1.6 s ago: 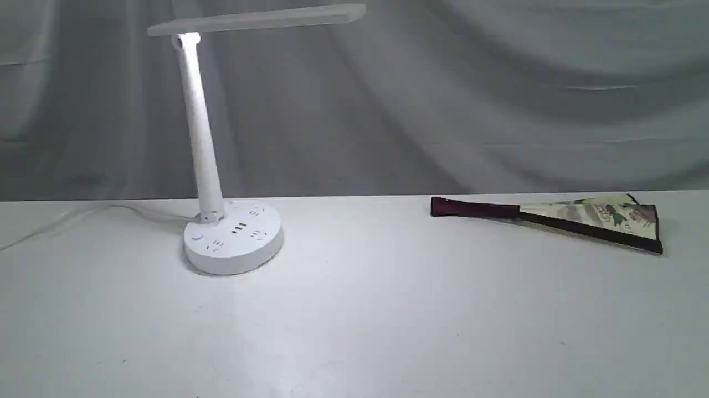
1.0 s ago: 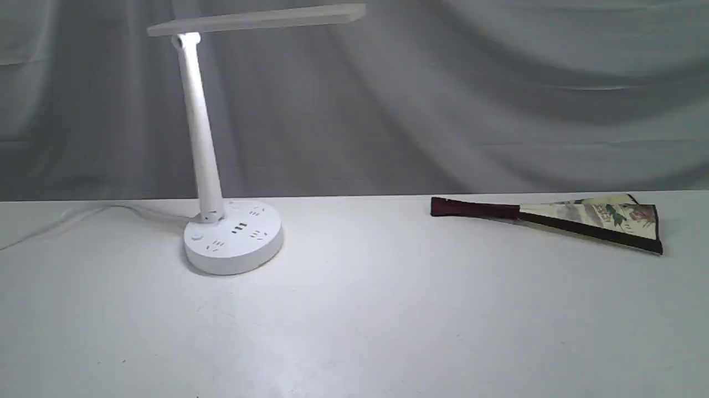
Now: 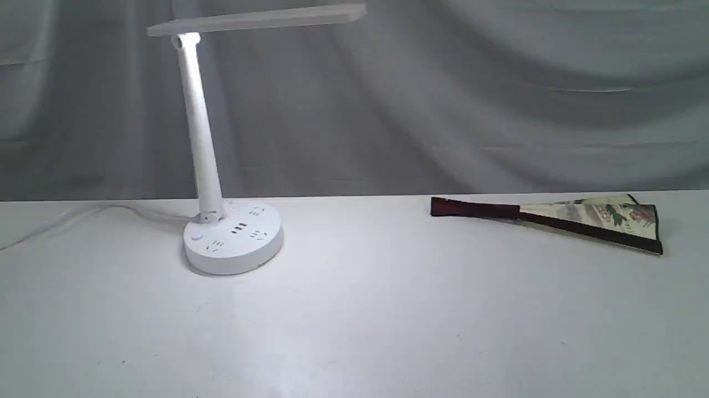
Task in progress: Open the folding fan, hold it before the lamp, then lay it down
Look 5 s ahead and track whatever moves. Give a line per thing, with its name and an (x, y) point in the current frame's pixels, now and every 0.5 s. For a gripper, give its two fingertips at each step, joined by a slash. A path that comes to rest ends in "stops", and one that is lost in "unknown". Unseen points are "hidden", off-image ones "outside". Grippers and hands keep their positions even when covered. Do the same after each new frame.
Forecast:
folding paper fan: (564, 219) (564, 219) (564, 219) (564, 219) (564, 219) (564, 219) (564, 219) (564, 219) (563, 220) (563, 223) (543, 239)
robot's left gripper: outside outside outside outside outside (3, 242)/(4, 242) (69, 260)/(69, 260) (118, 271)/(118, 271) stops
robot's right gripper: outside outside outside (643, 193)/(670, 194) (617, 245)/(640, 246) (571, 185)/(590, 186) (543, 203)/(559, 206) (541, 204)/(554, 207) (541, 208)/(554, 212) (541, 212)/(553, 215) (537, 235)/(550, 238)

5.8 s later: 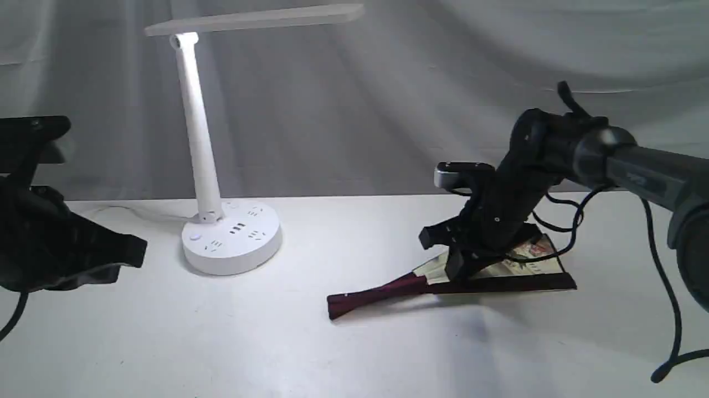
folding paper fan: (473, 277) (462, 306) (463, 307) (463, 307) (459, 304) (455, 301) (454, 295) (456, 287) stops
robot's left gripper: (118, 271)/(118, 271) (117, 279)/(117, 279) (116, 284)/(116, 284) (115, 288)/(115, 288) (114, 292)/(114, 292) (114, 292)/(114, 292) (114, 292)/(114, 292) (115, 289)/(115, 289) (97, 288)/(97, 288) (75, 288)/(76, 288) (105, 287)/(105, 287)
robot's right gripper: (449, 280)/(458, 280) (445, 310)/(452, 306) (494, 283)/(499, 279) (444, 259)/(472, 258) (460, 273)/(498, 276) (452, 280)/(489, 282) (442, 274)/(472, 260) (430, 259)/(459, 245) (442, 272)/(476, 262) (471, 301)/(505, 293) (542, 358)/(583, 357)

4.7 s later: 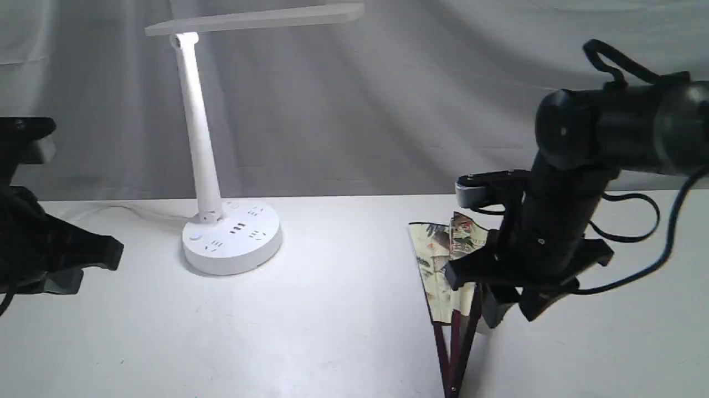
folding paper fan: (456, 287) (456, 287) (456, 287) (456, 287) (456, 287) (456, 287) (456, 287) (456, 287) (454, 284) (439, 268) (425, 251)
robot's left gripper: (78, 283)/(78, 283) (111, 293)/(111, 293) (173, 318)/(173, 318) (180, 316)/(180, 316) (212, 305)/(212, 305) (229, 289)/(229, 289) (223, 306)/(223, 306) stops
robot's right gripper: (489, 321)/(526, 315) (563, 369)/(606, 372) (565, 345)/(606, 360) (549, 293)/(585, 313) (491, 286)/(521, 312) (472, 278)/(500, 309) (464, 279)/(488, 313) (459, 278)/(486, 309) (449, 277)/(472, 305) (449, 290)/(452, 295) (432, 253)/(433, 257)

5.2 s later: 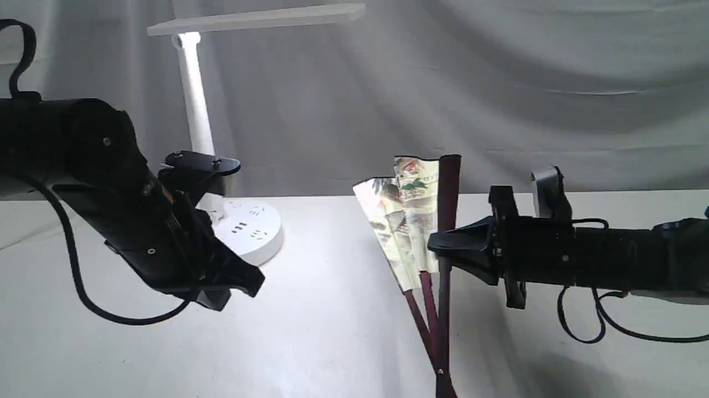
folding paper fan: (420, 245) (421, 247) (419, 252) (419, 252) (419, 252) (419, 253) (418, 256) (413, 254) (408, 251) (400, 249) (392, 252)
robot's left gripper: (225, 302)/(225, 302) (241, 287)/(241, 287) (234, 265)/(234, 265) (241, 240)/(241, 240) (280, 230)/(280, 230) (311, 274)/(332, 261) (358, 263)/(368, 238) (355, 247)/(355, 219) (359, 253)/(364, 225) (360, 234)/(364, 206) (364, 243)/(366, 217)
robot's right gripper: (430, 244)/(431, 248) (432, 249)/(433, 253) (431, 260)/(433, 264) (431, 260)/(433, 264) (431, 260)/(433, 264) (431, 262)/(433, 265) (431, 265)/(433, 269) (430, 260)/(431, 264) (423, 258)/(424, 262) (410, 259)/(412, 263) (404, 261)/(406, 265)

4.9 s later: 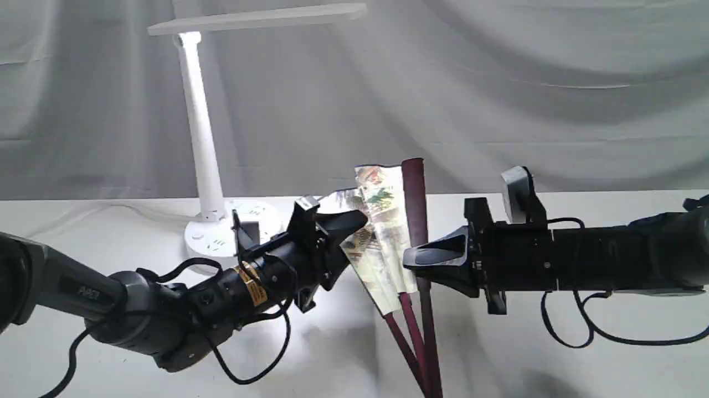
folding paper fan: (392, 252) (393, 252) (400, 258) (408, 260) (412, 265) (397, 272) (400, 277) (403, 285) (404, 290) (415, 282) (450, 262)
robot's left gripper: (364, 242)/(366, 215) (366, 225)/(366, 223) (369, 219)/(369, 218) (376, 226)/(376, 225) (380, 231)/(380, 230) (365, 239)/(365, 238) (369, 247)/(369, 246) (377, 253)/(377, 252) (380, 259)/(380, 258) (379, 249)/(379, 248) (397, 230)/(396, 229)
robot's right gripper: (404, 261)/(406, 265) (404, 262)/(406, 266) (402, 239)/(408, 260) (416, 215)/(421, 235) (416, 221)/(422, 240) (416, 220)/(422, 240) (416, 220)/(422, 240) (415, 238)/(422, 257) (417, 244)/(420, 252) (421, 234)/(423, 239) (478, 216)/(479, 222)

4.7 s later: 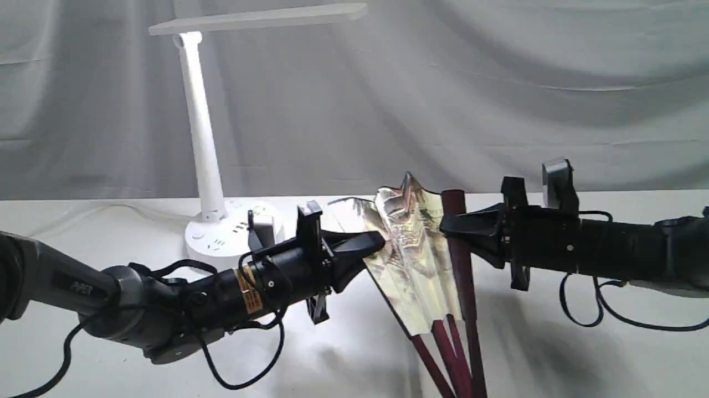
folding paper fan: (423, 276) (468, 253) (482, 237) (498, 222) (528, 226) (538, 219) (536, 211) (540, 211) (538, 210) (518, 211) (491, 198)
robot's left gripper: (384, 240)/(384, 239) (396, 223)/(396, 222) (383, 208)/(383, 207) (371, 201)/(371, 199) (391, 203)/(391, 201) (382, 199)/(382, 197) (381, 199)/(381, 197) (383, 200)/(382, 198) (385, 202)/(385, 200) (364, 211)/(363, 209) (329, 205)/(329, 203)
robot's right gripper: (445, 226)/(446, 230) (506, 211)/(506, 216) (558, 205)/(558, 211) (631, 202)/(630, 208) (682, 231)/(681, 238) outside outside outside outside outside (707, 217)/(706, 224)

